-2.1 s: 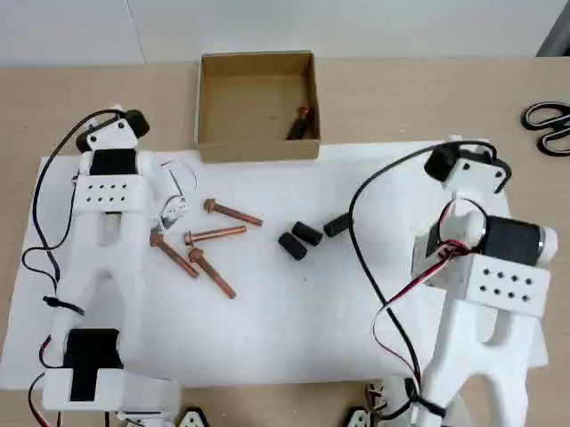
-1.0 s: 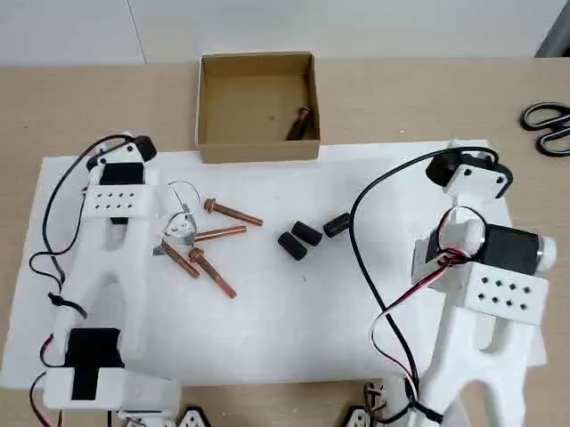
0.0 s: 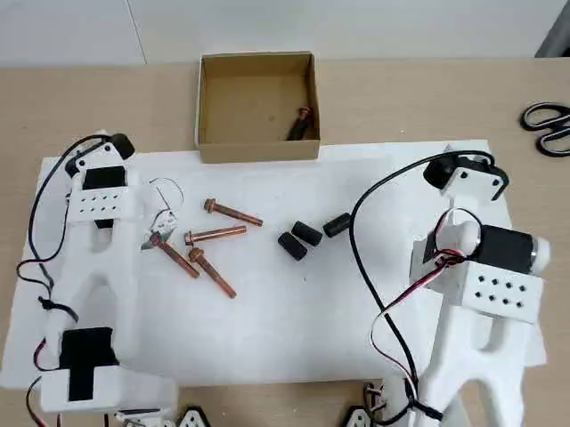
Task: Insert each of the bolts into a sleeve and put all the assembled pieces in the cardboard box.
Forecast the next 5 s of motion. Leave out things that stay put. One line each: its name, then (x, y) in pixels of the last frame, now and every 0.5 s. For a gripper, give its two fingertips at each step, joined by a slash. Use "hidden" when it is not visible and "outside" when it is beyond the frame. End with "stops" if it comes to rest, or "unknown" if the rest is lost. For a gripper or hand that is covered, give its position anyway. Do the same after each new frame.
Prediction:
copper bolt: (173, 254) (172, 258) (172, 262) (177, 245) (185, 214) (184, 190) (173, 196) (180, 219) (205, 221) (245, 237) (247, 231)
black sleeve: hidden hidden hidden hidden hidden (407, 252) (373, 259) (325, 265) (292, 266) (281, 273) (278, 273)
left gripper: (142, 249)/(167, 239) (148, 253)/(168, 244) (154, 257)/(170, 250) (162, 239)/(177, 234) (172, 208)/(186, 204) (173, 184)/(189, 181) (161, 190)/(182, 186) (161, 213)/(183, 205) (181, 213)/(204, 204) (226, 226)/(246, 222) (227, 221)/(248, 214)
right gripper: (426, 278)/(442, 283) (426, 278)/(442, 283) (426, 278)/(442, 283) (420, 272)/(437, 276) (410, 262)/(429, 263) (397, 259)/(418, 257) (362, 267)/(384, 260) (315, 273)/(335, 261) (280, 272)/(302, 261) (268, 279)/(290, 267) (265, 280)/(288, 267)

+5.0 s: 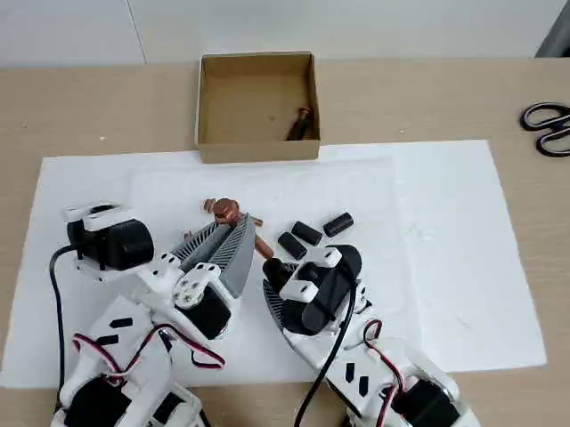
copper bolt: (247, 231) (256, 245) (269, 267) (275, 271) (276, 272) (277, 275) (278, 277) (302, 261) (330, 239) (314, 189) (300, 109)
black sleeve: (278, 273) (279, 274) (276, 276) (277, 274) (276, 273) (276, 274) (276, 275) (299, 257) (328, 236) (313, 183) (298, 102)
left gripper: (227, 221)/(248, 214) (239, 235)/(260, 230) (253, 259)/(272, 255) (259, 261)/(280, 260) (256, 262)/(286, 270) (246, 245)/(289, 262) (228, 225)/(243, 231) (206, 197)/(217, 198) (183, 167)/(198, 165) (174, 201)/(187, 199) (171, 199)/(183, 197)
right gripper: (265, 280)/(288, 267) (266, 280)/(288, 266) (266, 283)/(287, 266) (266, 282)/(288, 265) (265, 280)/(286, 264) (265, 281)/(287, 264) (264, 280)/(286, 264) (286, 264)/(309, 251) (314, 243)/(338, 234) (302, 191)/(324, 186) (289, 109)/(308, 105)

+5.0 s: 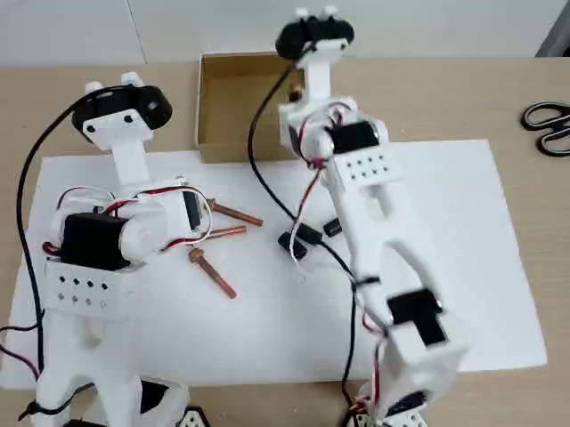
copper bolt: (300, 109) (288, 115) (276, 121) (267, 125) (268, 124) stops
black sleeve: (298, 102) (286, 109) (274, 116) (265, 122) (267, 121) stops
left gripper: (171, 199)/(183, 197) (171, 200)/(184, 197) (172, 200)/(184, 197) (172, 200)/(184, 198) (171, 201)/(183, 199) (170, 202)/(182, 200) (149, 198)/(161, 195) (135, 197)/(146, 193) stops
right gripper: (289, 109)/(308, 105) (277, 115)/(296, 111) (265, 121)/(284, 116) (257, 129)/(277, 124) (266, 142)/(289, 139) (275, 156)/(301, 153) (289, 182)/(319, 177) (299, 196)/(332, 190) (310, 205)/(339, 204) (321, 217)/(346, 222) (320, 215)/(343, 223)

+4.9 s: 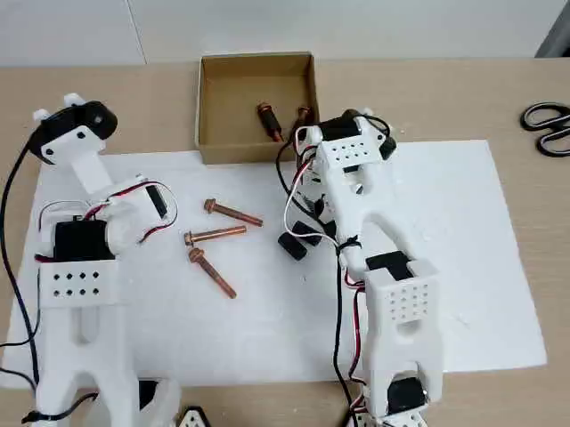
black sleeve: (338, 224) (338, 224) (336, 225) (348, 237) (367, 255) (383, 271) stops
left gripper: (138, 196)/(149, 192) (138, 196)/(149, 192) (138, 196)/(149, 192) (143, 213)/(154, 209) (151, 242)/(163, 237) (163, 266)/(176, 260) (184, 267)/(205, 262) (187, 264)/(223, 254) (188, 269)/(224, 258) (188, 274)/(223, 263) (186, 275)/(209, 268)
right gripper: (318, 214)/(343, 222) (327, 216)/(346, 230) (329, 217)/(345, 229) (341, 228)/(357, 239) (360, 246)/(378, 256) (375, 262)/(395, 271) stops

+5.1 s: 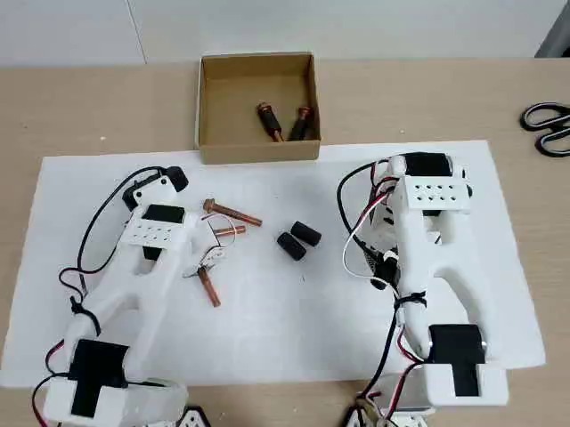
copper bolt: (205, 278) (196, 261) (205, 209) (169, 182) (170, 188) (196, 215) (223, 242) (235, 250) (247, 258) (256, 266) (259, 277)
black sleeve: (384, 275) (385, 261) (362, 237) hidden hidden hidden (277, 291) (276, 290) (275, 288) (273, 288) (270, 291)
left gripper: (186, 276)/(207, 269) (180, 256)/(198, 249) (191, 197)/(207, 191) (156, 173)/(177, 168) (157, 179)/(179, 174) (180, 204)/(201, 199) (204, 230)/(224, 223) (218, 237)/(237, 232) (232, 245)/(251, 241) (242, 254)/(261, 250) (244, 263)/(266, 259)
right gripper: (376, 265)/(395, 275) (377, 251)/(396, 261) (352, 231)/(372, 238) (356, 251)/(377, 253) (336, 267)/(358, 265) (299, 282)/(322, 274) (263, 296)/(287, 284) (263, 295)/(286, 282) stops

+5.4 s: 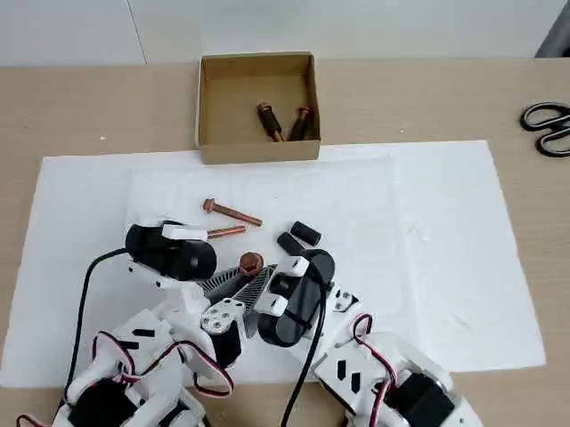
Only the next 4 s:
copper bolt: (262, 285) (269, 288) (285, 279) (314, 250) (343, 222) (358, 193) (344, 148) (318, 104) (293, 90)
black sleeve: (267, 293) (271, 290) (284, 277) (313, 248) (342, 218) (356, 188) (342, 144) (316, 99) (291, 86)
left gripper: (247, 270)/(270, 267) (252, 270)/(277, 265) (241, 264)/(264, 258) (203, 246)/(220, 243) (165, 229)/(177, 228) (137, 218)/(145, 218) (132, 220)/(139, 219) (136, 222)/(144, 222) (136, 222)/(144, 222)
right gripper: (257, 299)/(280, 284) (261, 298)/(282, 283) (274, 284)/(295, 270) (300, 250)/(324, 241) (326, 216)/(352, 212) (340, 184)/(367, 185) (327, 144)/(353, 145) (304, 103)/(326, 100) (279, 88)/(301, 85)

